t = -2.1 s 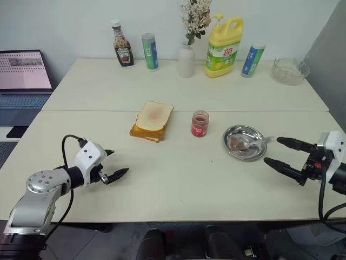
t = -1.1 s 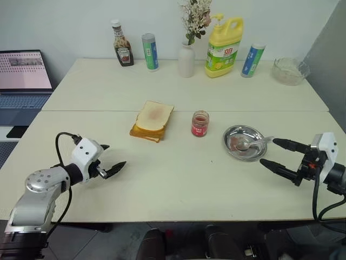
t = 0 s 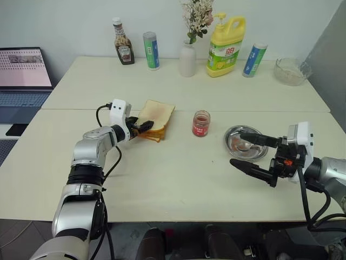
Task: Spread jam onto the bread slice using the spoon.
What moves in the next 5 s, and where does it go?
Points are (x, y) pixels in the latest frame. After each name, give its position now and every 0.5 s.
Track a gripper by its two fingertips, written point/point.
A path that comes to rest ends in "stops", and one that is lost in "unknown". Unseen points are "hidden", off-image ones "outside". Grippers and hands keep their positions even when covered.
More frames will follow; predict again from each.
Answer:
white bread slice: (155, 115) (160, 130) (166, 149) (180, 164) (177, 172) (168, 175) (162, 178) stops
left gripper: (147, 123)/(154, 122) (151, 136)/(155, 135) (155, 153)/(158, 151) (166, 168)/(169, 167) (159, 174)/(164, 177) (146, 173)/(154, 181) (134, 160)/(146, 175) (138, 144)/(152, 163) (182, 136)/(188, 166) (191, 142)/(196, 172) (190, 144)/(195, 173)
right gripper: (240, 135)/(230, 161) (241, 141)/(232, 166) (243, 147)/(235, 173) (243, 161)/(238, 189) (240, 170)/(238, 199) (237, 171)/(235, 201) (236, 169)/(235, 198) (246, 160)/(241, 184) (283, 135)/(268, 140) (274, 138)/(271, 133) (267, 138)/(264, 130)

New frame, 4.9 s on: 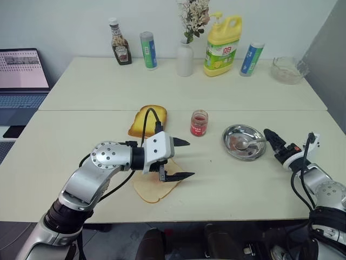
metal spoon: (253, 143) (252, 143) (254, 141) (241, 118) (216, 94) (209, 105) (207, 110) (205, 115) (206, 114) (205, 112) (206, 110)
left gripper: (190, 144)/(195, 173) (189, 144)/(194, 173) (183, 138)/(190, 166) (165, 130)/(177, 153) (159, 126)/(173, 147) (164, 123)/(178, 144) stops
right gripper: (268, 138)/(264, 130) (266, 137)/(262, 129) (269, 134)/(266, 127) (255, 105)/(253, 99) (224, 78)/(221, 72) (208, 93)/(206, 89) (206, 98)/(203, 95) (204, 103)/(201, 102) (207, 102)/(205, 99) (211, 100)/(208, 97) (214, 98)/(211, 93)

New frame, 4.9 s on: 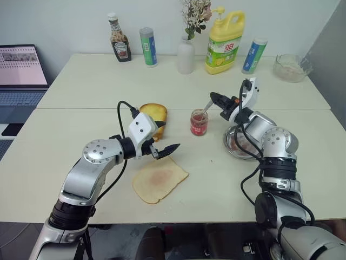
metal spoon: (205, 110) (207, 109) (208, 108) (210, 107) (212, 102) (204, 108) (182, 130) (161, 153) (157, 158) stops
left gripper: (166, 123)/(181, 144) (166, 123)/(181, 145) (167, 124)/(181, 145) (167, 124)/(181, 145) (162, 118)/(177, 139) (149, 126)/(165, 147) (135, 147)/(151, 168) (120, 168)/(137, 189) (120, 170)/(136, 191) (122, 170)/(137, 191) (123, 170)/(138, 191)
right gripper: (213, 98)/(210, 94) (216, 97)/(213, 92) (219, 95)/(216, 91) (223, 95)/(221, 90) (228, 91)/(225, 86) (217, 96)/(216, 92) (189, 116)/(187, 112) (161, 135)/(158, 132) (155, 141)/(153, 138) (157, 142)/(154, 139) (158, 143)/(155, 140)

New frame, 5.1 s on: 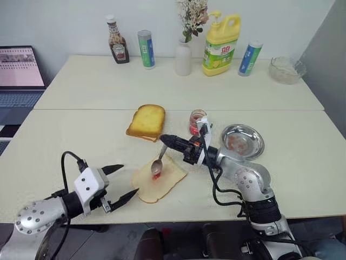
metal spoon: (159, 159) (161, 163) (163, 167) (167, 177) (164, 155) (172, 171) (167, 152) (175, 149) (185, 142) (239, 130) (259, 132)
left gripper: (124, 165)/(139, 188) (125, 166)/(137, 192) (126, 168)/(135, 195) (127, 168)/(135, 197) (128, 171)/(135, 200) (129, 171)/(136, 200) (130, 169)/(137, 198) (141, 157)/(148, 187) (153, 141)/(162, 171) (183, 133)/(189, 164) (203, 133)/(207, 164)
right gripper: (163, 141)/(160, 137) (165, 145)/(163, 141) (168, 149)/(165, 146) (170, 157)/(168, 154) (171, 139)/(169, 136) (176, 151)/(173, 148) (173, 135)/(170, 132) (183, 131)/(180, 128) (195, 123)/(193, 119) (257, 116)/(255, 111) (276, 122)/(274, 117)

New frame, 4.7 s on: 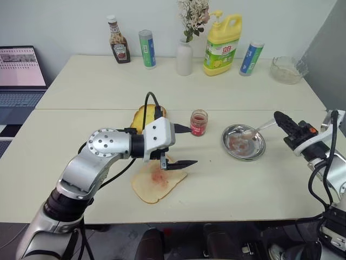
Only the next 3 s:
metal spoon: (257, 129) (259, 134) (262, 136) (264, 136) (267, 137) (259, 141) (250, 145)
left gripper: (192, 131)/(198, 161) (210, 135)/(213, 166) (217, 136)/(218, 166) (216, 134)/(218, 165) stops
right gripper: (276, 119)/(275, 113) (276, 125)/(274, 119) (276, 127)/(270, 124) (277, 125)/(263, 126) (279, 123)/(260, 129) (277, 123)/(257, 133) (274, 122)/(253, 136)

